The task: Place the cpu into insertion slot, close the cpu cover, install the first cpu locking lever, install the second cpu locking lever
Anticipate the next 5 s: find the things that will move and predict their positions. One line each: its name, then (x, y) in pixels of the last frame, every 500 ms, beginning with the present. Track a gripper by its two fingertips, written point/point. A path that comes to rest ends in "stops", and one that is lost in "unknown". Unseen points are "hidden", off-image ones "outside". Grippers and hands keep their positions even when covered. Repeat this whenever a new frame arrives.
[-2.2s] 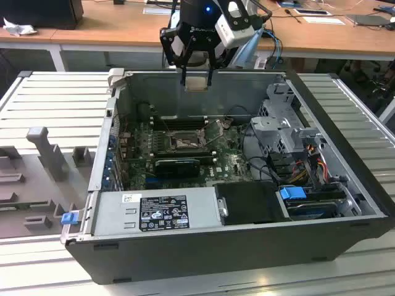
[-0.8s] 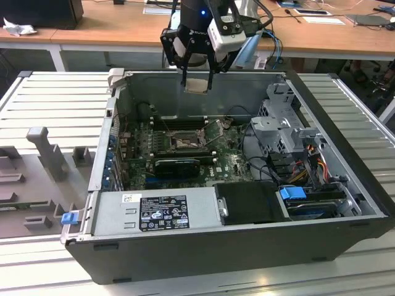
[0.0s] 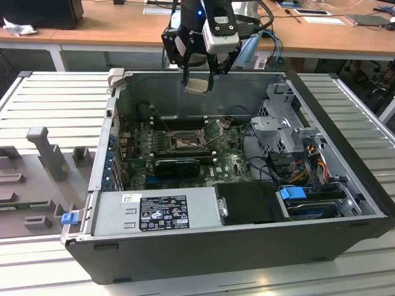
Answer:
gripper: (209, 89)/(188, 85) (209, 90)/(189, 84) (208, 90)/(188, 84) (208, 91)/(189, 84) (209, 92)/(191, 84) (209, 93)/(192, 84) (209, 94)/(193, 84) (208, 94)/(193, 84) (208, 95)/(194, 85) (207, 96)/(196, 85) (207, 97)/(197, 85)

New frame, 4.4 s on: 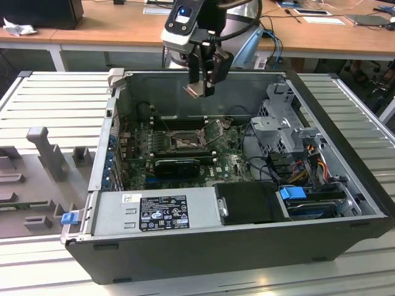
silver square CPU: (199, 89) (199, 90) (200, 90) (200, 91) (201, 91) (201, 92) (201, 93) (200, 94) (200, 96) (199, 97) (199, 99)
gripper: (207, 96)/(195, 85) (207, 97)/(197, 85) (206, 98)/(198, 86) (206, 99)/(200, 86) (205, 99)/(201, 87) (204, 100)/(202, 88) (204, 101)/(200, 88) (204, 103)/(200, 90) (204, 104)/(199, 91) (203, 106)/(198, 93) (203, 108)/(198, 95)

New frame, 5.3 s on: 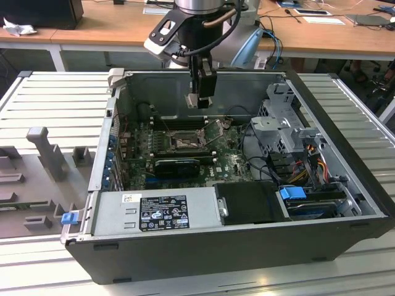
silver square CPU: (199, 101) (198, 102) (198, 103) (198, 103) (198, 104) (198, 105) (198, 106) (198, 109) (198, 110) (198, 111) (197, 113)
gripper: (202, 108)/(198, 96) (202, 110)/(198, 97) (202, 111)/(198, 98) (202, 112)/(198, 99) (201, 112)/(199, 100) (201, 113)/(199, 100) (201, 114)/(199, 101) (201, 116)/(199, 103) (200, 119)/(198, 106) stops

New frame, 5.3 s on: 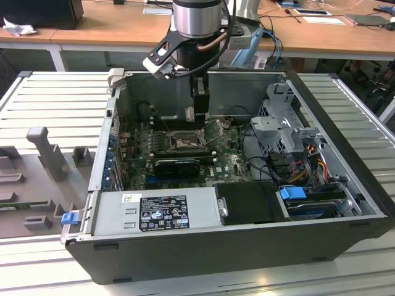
silver square CPU: (197, 114) (197, 116) (196, 119) (196, 123) (195, 125) (194, 128) (193, 130) (192, 131) (192, 132) stops
gripper: (200, 123)/(198, 110) (199, 124)/(198, 111) (199, 128)/(197, 114) (198, 131)/(196, 118) (196, 134)/(194, 121) (195, 137)/(193, 124) (195, 138)/(193, 125) (195, 140)/(193, 127) (193, 141)/(191, 128) stops

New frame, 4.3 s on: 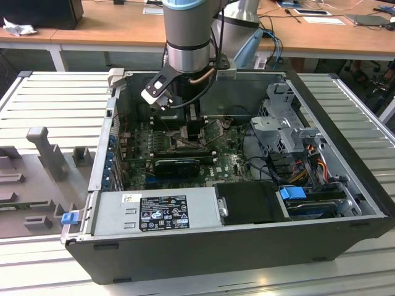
silver square CPU: (191, 133) (191, 134) (190, 135) (190, 135) (189, 136) (188, 137) (187, 138) stops
gripper: (193, 141)/(191, 128) (192, 142)/(190, 129) (191, 142)/(190, 130) (191, 143)/(189, 131) (190, 144)/(189, 132) (189, 145)/(188, 132) (188, 145)/(187, 133) stops

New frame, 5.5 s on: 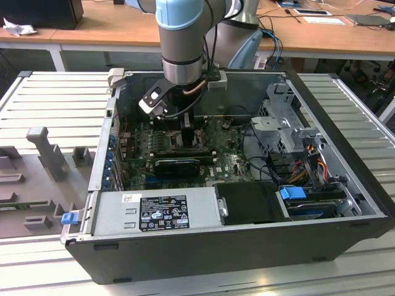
gripper: (188, 146)/(186, 132) (188, 144)/(187, 132) (188, 139)/(187, 136) (187, 136)/(187, 136) (188, 135)/(187, 135) (188, 134)/(188, 134) (188, 133)/(188, 132) (188, 132)/(188, 132) (188, 128)/(188, 128) (196, 128)/(196, 128) (197, 126)/(197, 126)

